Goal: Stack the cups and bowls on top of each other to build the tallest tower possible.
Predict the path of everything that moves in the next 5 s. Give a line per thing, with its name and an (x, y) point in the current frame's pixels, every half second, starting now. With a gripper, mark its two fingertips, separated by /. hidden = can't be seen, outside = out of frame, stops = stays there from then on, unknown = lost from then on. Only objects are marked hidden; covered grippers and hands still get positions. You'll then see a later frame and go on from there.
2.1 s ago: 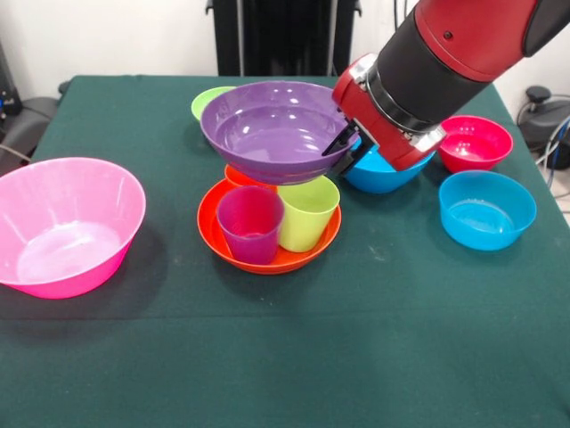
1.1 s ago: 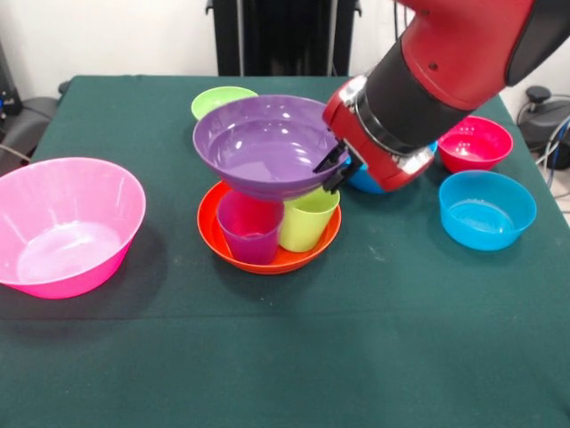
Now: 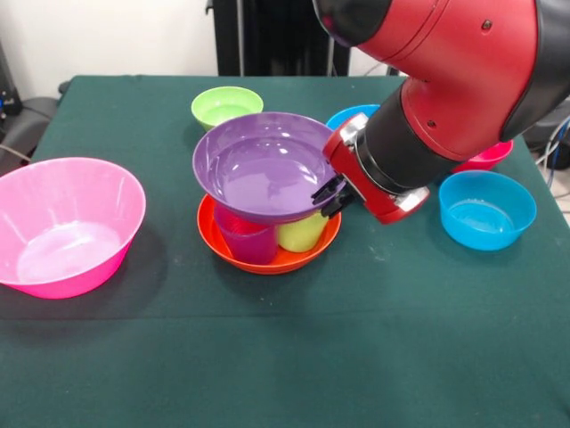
gripper: (322, 211)/(322, 211) (325, 213)/(325, 213) (325, 214)/(325, 214) (325, 214)/(325, 214) (324, 214)/(324, 214) (324, 214)/(324, 214) (334, 227)/(311, 199) (333, 227)/(309, 198) (329, 229)/(305, 200) (324, 246)/(299, 217) (335, 246)/(308, 215)

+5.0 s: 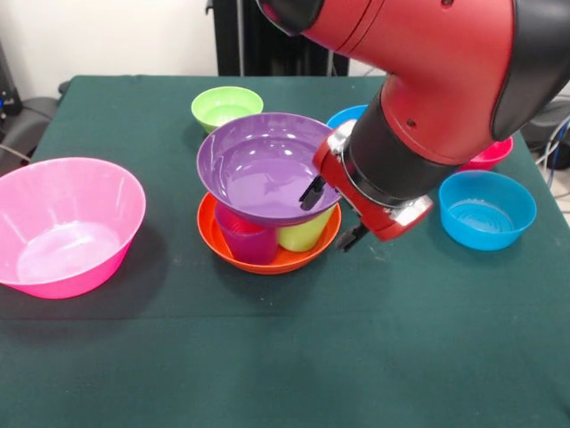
gripper: (334, 247)/(307, 216) (357, 245)/(329, 214) (422, 263)/(390, 234) (490, 268)/(457, 244) (523, 282)/(490, 258) (538, 296)/(504, 273) (558, 279)/(525, 258) outside/(547, 188) outside/(543, 151) (548, 175)/(515, 155) (509, 159)/(481, 139)

